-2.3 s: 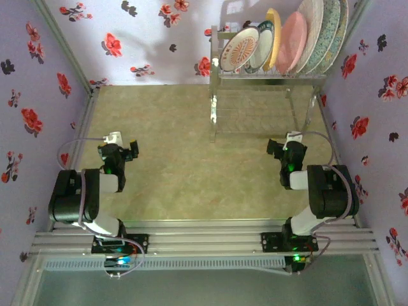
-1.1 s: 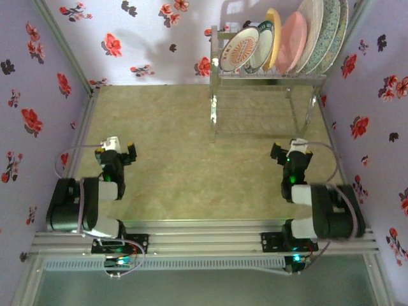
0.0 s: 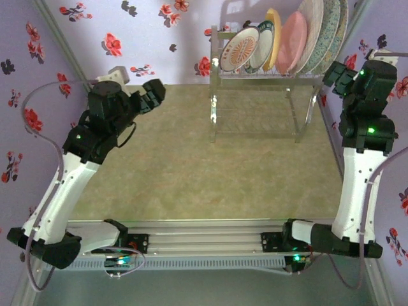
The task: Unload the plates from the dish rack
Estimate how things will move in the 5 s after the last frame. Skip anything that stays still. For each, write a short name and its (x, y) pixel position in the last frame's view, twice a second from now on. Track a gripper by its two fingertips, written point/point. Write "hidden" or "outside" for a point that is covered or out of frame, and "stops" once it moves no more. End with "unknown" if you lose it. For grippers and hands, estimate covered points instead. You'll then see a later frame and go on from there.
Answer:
robot's left gripper: (137, 95)/(159, 84) (164, 91)/(188, 91) (171, 86)/(194, 88) (174, 84)/(197, 86) (172, 83)/(196, 85) (171, 82)/(194, 85) (171, 82)/(195, 85) (171, 82)/(194, 84) (170, 76)/(194, 79) (169, 68)/(192, 71) (169, 63)/(191, 67)
robot's right gripper: (341, 67)/(373, 81) (331, 80)/(357, 86) (332, 64)/(358, 64) (332, 63)/(351, 63) (326, 58)/(339, 57) (327, 58)/(337, 58) (327, 54)/(332, 54) (329, 53)/(332, 53) (331, 52)/(333, 52) (334, 51)/(336, 51) (337, 49)/(339, 49)

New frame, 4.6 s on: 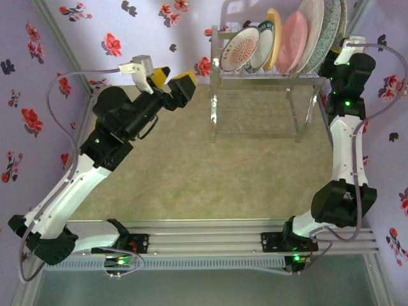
multicolored patterned plate: (329, 29) (332, 27) (343, 19) (364, 11) (374, 5) (360, 1) (316, 3) (236, 10) (189, 16) (173, 22) (157, 27)
robot's left gripper: (169, 68)/(192, 71) (169, 63)/(191, 67) (170, 62)/(191, 66) (170, 63)/(191, 67) (172, 63)/(192, 67) (180, 61)/(200, 63) (186, 50)/(202, 44) (159, 49)/(167, 33) (156, 61)/(160, 45) (157, 54)/(157, 54) (142, 47)/(142, 47)
robot's right gripper: (334, 51)/(336, 51) (338, 48)/(339, 49) (348, 37)/(350, 37) (363, 31)/(365, 32) (387, 27)/(389, 27) (389, 9)/(391, 10) outside (243, 22)/(243, 23) (213, 34)/(214, 35) (205, 44)/(205, 45) (211, 36)/(220, 46)

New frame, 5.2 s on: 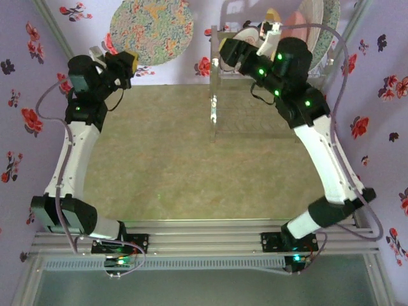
multicolored patterned plate: (152, 29) (150, 76) (160, 107) (166, 112) (168, 112) stops
robot's left gripper: (135, 55)/(135, 55) (140, 109)/(140, 108) (149, 122)/(149, 122) (155, 124)/(155, 124) (156, 124)/(156, 123) (156, 126)/(158, 121) (157, 130)/(159, 122) (157, 134)/(161, 121) (155, 142)/(161, 126) (161, 108)/(170, 93) (171, 86)/(182, 78)
robot's right gripper: (223, 43)/(236, 48) (205, 106)/(226, 90) (189, 116)/(213, 97) (187, 116)/(212, 97) (187, 116)/(212, 98) (187, 116)/(212, 98) (187, 115)/(213, 98) (189, 115)/(214, 97) (242, 67)/(278, 56) (354, 23)/(388, 36) (336, 28)/(358, 35)

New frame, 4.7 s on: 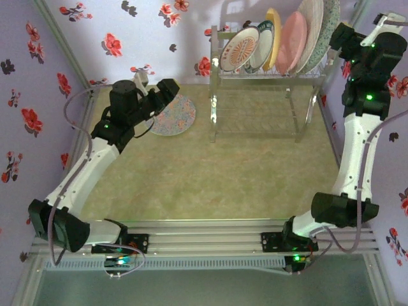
blue speckled plate: (318, 33) (318, 33) (318, 33) (318, 33) (317, 33) (316, 32) (320, 27) (325, 22) (330, 15) (335, 8) (306, 12)
robot's left gripper: (168, 97)/(178, 85) (170, 82)/(181, 74) (172, 78)/(183, 71) (170, 68)/(180, 62) (171, 68)/(181, 62) (171, 68)/(181, 62) (169, 60)/(178, 55) (166, 46)/(173, 42) (179, 50)/(186, 45) (200, 49)/(206, 44) (208, 49)/(213, 41)
robot's right gripper: (346, 26)/(374, 36) (336, 29)/(354, 35) (325, 38)/(341, 43) (322, 42)/(334, 44) (323, 43)/(326, 44) (325, 43)/(326, 43) (328, 37)/(329, 38) (341, 31)/(343, 31) (367, 23)/(369, 24) (367, 19)/(369, 19) (301, 20)/(301, 20)

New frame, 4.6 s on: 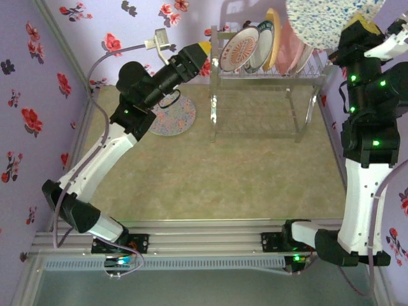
blue speckled plate: (336, 6) (299, 14) (261, 21) (237, 27) (227, 29) (220, 24) (196, 28) (160, 78) (162, 109) (167, 115) (168, 114)
robot's left gripper: (203, 49)/(209, 44) (208, 49)/(213, 41) (206, 55)/(212, 46) (191, 65)/(198, 54) (202, 55)/(204, 51) (202, 46)/(202, 45) (172, 48)/(172, 48) (142, 97)/(142, 97) (150, 124)/(150, 123) (153, 130)/(153, 129) (155, 127)/(155, 126)
robot's right gripper: (358, 17)/(359, 17) (288, 23)/(289, 24) (269, 32)/(269, 33) (267, 36)/(268, 36) (258, 39)/(259, 39) (256, 34)/(262, 41) (261, 59)/(278, 59) (225, 105)/(247, 89) (212, 115)/(233, 97) (211, 114)/(233, 96) (209, 114)/(230, 96)

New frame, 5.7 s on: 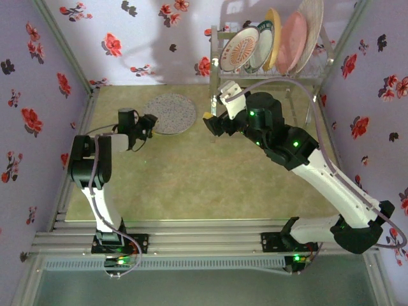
robot's left gripper: (155, 126)/(157, 120) (154, 127)/(157, 119) (154, 133)/(157, 124) (152, 132)/(157, 122) (151, 131)/(156, 121) (147, 133)/(154, 121) (137, 127)/(147, 112) (149, 90)/(160, 78) (154, 72)/(164, 66) (152, 67)/(162, 61) (151, 64)/(161, 58)
robot's right gripper: (208, 113)/(230, 95) (208, 113)/(231, 95) (208, 112)/(231, 94) (208, 112)/(231, 94) (208, 112)/(231, 95) (214, 106)/(239, 90) (277, 52)/(314, 48) (318, 26)/(351, 31) (314, 24)/(334, 26) (314, 26)/(326, 27) (316, 27)/(320, 27)

